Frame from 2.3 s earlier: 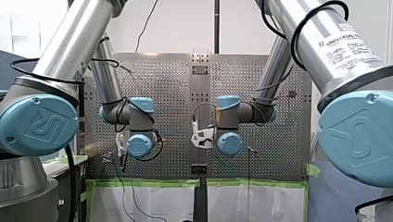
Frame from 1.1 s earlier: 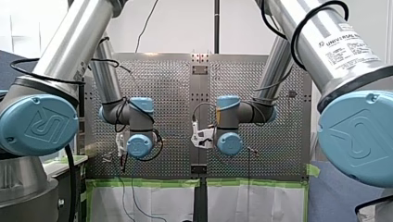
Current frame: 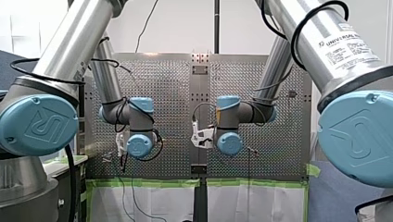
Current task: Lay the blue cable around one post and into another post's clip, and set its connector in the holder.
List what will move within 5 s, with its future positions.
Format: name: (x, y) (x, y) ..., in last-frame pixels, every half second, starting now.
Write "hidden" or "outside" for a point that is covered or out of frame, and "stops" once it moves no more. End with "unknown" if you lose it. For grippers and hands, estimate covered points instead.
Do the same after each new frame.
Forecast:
robot's right gripper: (213, 132) (213, 132) (213, 132) (213, 132) (213, 132) (213, 132) (213, 132) (213, 132) (205, 141) (198, 144) (205, 130)

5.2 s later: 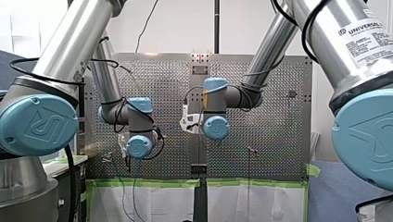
blue cable: (142, 172) (145, 164) (147, 159) (141, 153) (131, 145) (122, 137) (125, 133) (127, 134) (123, 136) (119, 138) (115, 140)
robot's left gripper: (157, 132) (159, 118) (154, 104) (143, 93) (126, 74) (116, 63) (116, 58) (112, 52) (106, 56) (105, 58) (107, 63)
robot's right gripper: (205, 121) (200, 95) (197, 84) (190, 81) (185, 73) (177, 72) (173, 59) (173, 54) (172, 57) (173, 60) (175, 63)

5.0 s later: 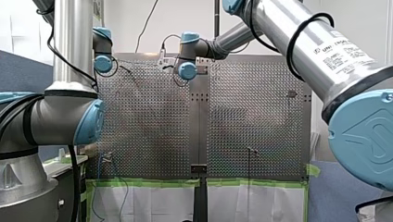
blue cable: (115, 140) (115, 140) (117, 142) (117, 142) (119, 142) (120, 142) (121, 143) (122, 144) (123, 144) (123, 141) (124, 136)
robot's left gripper: (107, 63) (109, 71) (112, 77) (113, 78) (118, 79) (118, 80) (117, 80) (116, 82) (116, 85) stops
robot's right gripper: (175, 63) (180, 62) (186, 70) (188, 77) (188, 81) (188, 86) (188, 89) (190, 98) (192, 103) (203, 113) (219, 120)

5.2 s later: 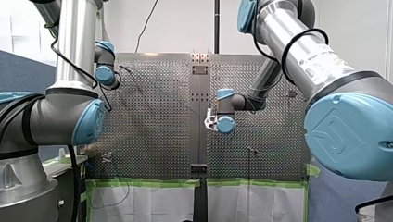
blue cable: (125, 134) (128, 129) (130, 129) (138, 127) (146, 125) (154, 122) (161, 120) (165, 122) (167, 127) (168, 133) (167, 138)
robot's right gripper: (227, 123) (243, 131) (251, 138) (270, 160) (284, 175) (294, 173) (308, 169) (315, 183) (309, 185) (317, 196) (314, 201)

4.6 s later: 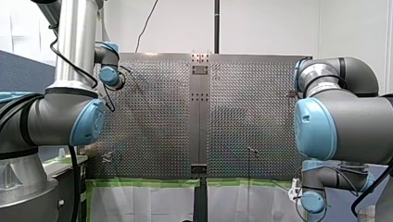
robot's left gripper: (119, 84) (120, 85) (119, 89) (117, 93) (116, 91) (118, 92) (116, 85) (109, 75) (111, 54) (122, 57) (124, 58)
robot's right gripper: (318, 200) (311, 200) (300, 185) (298, 182) (296, 182) (295, 181) (295, 181) (293, 181) stops

